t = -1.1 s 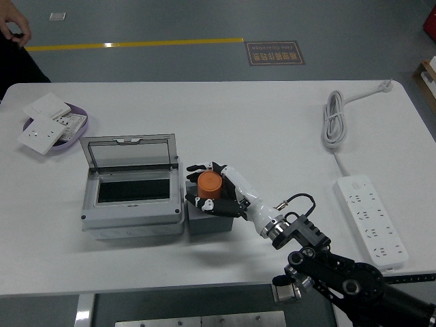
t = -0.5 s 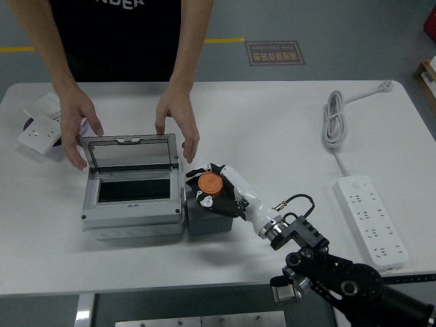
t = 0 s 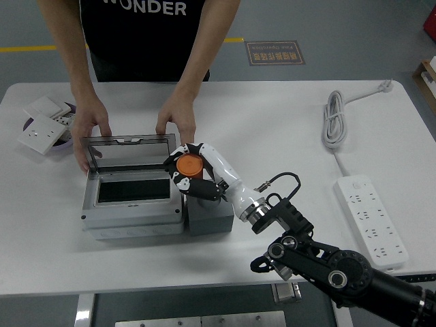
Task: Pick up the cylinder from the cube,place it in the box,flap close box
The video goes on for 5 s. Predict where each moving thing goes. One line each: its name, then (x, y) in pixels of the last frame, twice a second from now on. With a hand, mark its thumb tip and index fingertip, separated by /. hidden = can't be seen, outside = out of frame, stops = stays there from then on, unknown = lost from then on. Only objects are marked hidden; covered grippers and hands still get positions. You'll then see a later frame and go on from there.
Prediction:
orange cylinder: (191, 169) (149, 166) (157, 168) (155, 177) (152, 182) (154, 186) hidden hidden hidden hidden hidden
transparent box lid: (130, 153) (130, 153) (130, 153) (130, 153) (130, 153) (130, 153) (130, 153) (130, 153) (130, 159) (131, 173) (131, 186)
black and white robot hand: (171, 171)/(164, 164) (126, 170)/(116, 164) (137, 172)/(131, 170) (134, 183)/(128, 181) (131, 189)/(125, 181) (131, 198)/(123, 183) (95, 203)/(90, 166) (86, 160)/(87, 119) (116, 161)/(116, 126) (127, 190)/(124, 156) (137, 184)/(134, 160)
human hand on the right: (160, 135)/(187, 157) (160, 135)/(185, 158) (162, 135)/(187, 157) (162, 135)/(183, 161) (162, 135)/(183, 163) (162, 135)/(183, 164) (162, 135)/(182, 167) (163, 135)/(183, 168) (161, 137)/(184, 169) (160, 141)/(189, 159) (71, 95)/(84, 108)

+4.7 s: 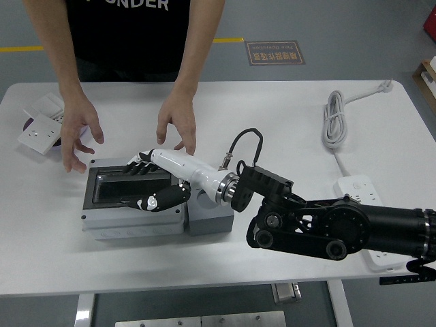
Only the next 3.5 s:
black and white robot hand: (127, 204)/(123, 172) (144, 170)/(141, 152) (219, 110)/(214, 97) (290, 110)/(290, 98) (311, 108)/(311, 98) (302, 112)/(301, 104) (287, 126)/(294, 114) (267, 136)/(276, 115)
human hand on the right: (161, 143)/(189, 156) (12, 63)/(14, 76) outside outside outside outside outside outside

